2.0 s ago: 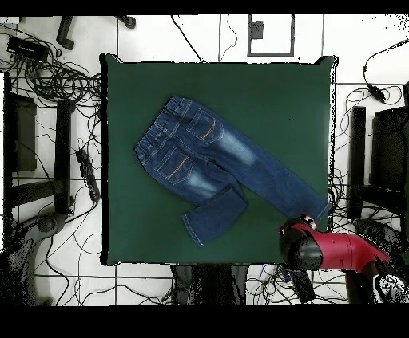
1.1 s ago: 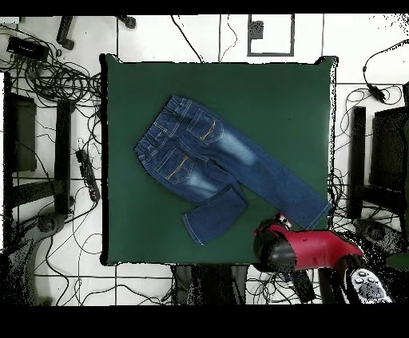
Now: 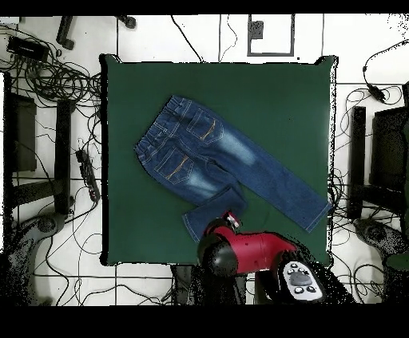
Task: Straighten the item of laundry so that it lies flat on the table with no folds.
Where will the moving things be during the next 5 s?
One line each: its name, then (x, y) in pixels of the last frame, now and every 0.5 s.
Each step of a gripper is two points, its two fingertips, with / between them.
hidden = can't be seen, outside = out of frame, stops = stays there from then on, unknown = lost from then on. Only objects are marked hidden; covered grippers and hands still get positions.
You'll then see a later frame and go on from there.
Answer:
gripper: (218, 221)/(228, 214) (210, 218)/(220, 212) (204, 225)/(214, 219) (199, 237)/(209, 231) (198, 237)/(208, 231) (199, 237)/(208, 231) (199, 237)/(208, 231) (199, 238)/(204, 234) (200, 237)/(200, 237) stops

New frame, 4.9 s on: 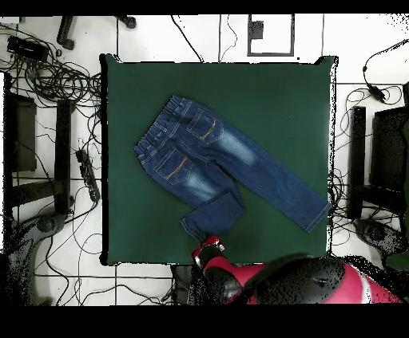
gripper: (201, 236)/(201, 236) (202, 234)/(202, 234) (212, 225)/(212, 225) (237, 222)/(237, 222) (240, 224)/(240, 224) (241, 227)/(241, 227) (244, 234)/(244, 234) (254, 237)/(254, 237) (270, 236)/(270, 236) (280, 237)/(280, 237) (288, 237)/(288, 237)

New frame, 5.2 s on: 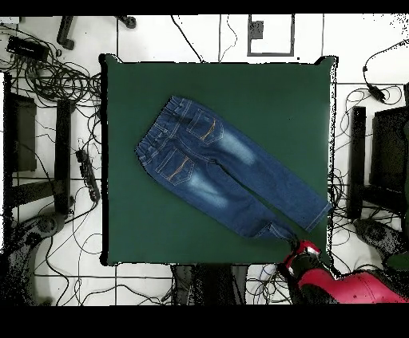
blue denim jeans: (229, 170) (229, 170) (229, 171) (229, 171) (229, 171) (230, 171) (230, 172) (230, 173) (232, 175) (235, 177) (236, 179)
gripper: (292, 239)/(292, 239) (291, 239)/(291, 239) (280, 243)/(280, 243) (277, 245)/(277, 245) (277, 245)/(277, 245) (278, 242)/(278, 242) (283, 242)/(283, 242) (287, 241)/(287, 241) (294, 240)/(294, 240) (300, 240)/(300, 240) (303, 242)/(301, 237)

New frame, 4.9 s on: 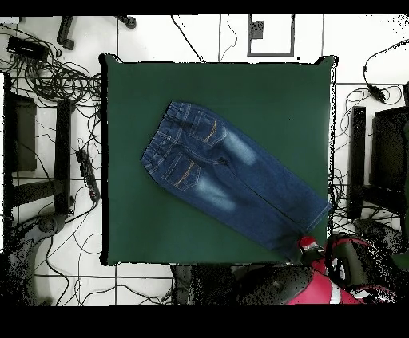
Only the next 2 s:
gripper: (302, 241)/(301, 239) (309, 248)/(306, 238) (318, 254)/(315, 244) (317, 257)/(314, 245) (283, 246)/(290, 235)

